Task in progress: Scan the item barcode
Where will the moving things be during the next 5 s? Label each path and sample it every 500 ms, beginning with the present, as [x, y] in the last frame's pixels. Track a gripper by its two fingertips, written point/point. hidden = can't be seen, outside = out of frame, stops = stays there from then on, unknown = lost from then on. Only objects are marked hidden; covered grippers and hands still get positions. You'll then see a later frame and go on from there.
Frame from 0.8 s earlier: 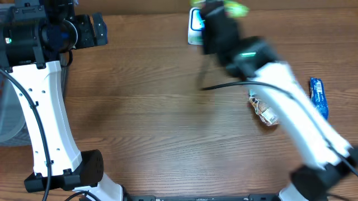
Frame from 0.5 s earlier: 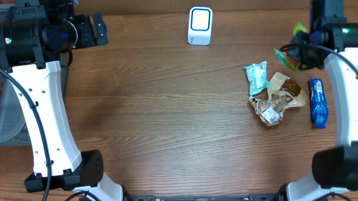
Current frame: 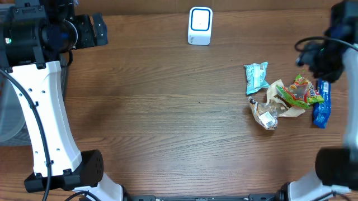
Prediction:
robot's left gripper: [68, 36]/[104, 28] [68, 36]/[104, 28] [68, 36]/[104, 29] [68, 36]/[104, 29] [68, 36]/[104, 29] [68, 36]/[104, 28] [62, 35]/[99, 28] [74, 84]/[112, 84] [96, 114]/[129, 116] [100, 117]/[131, 119] [100, 117]/[131, 119]
robot's right gripper: [298, 65]/[316, 75] [342, 96]/outside [322, 74]/outside [269, 108]/[296, 109] [268, 111]/[294, 113] stops

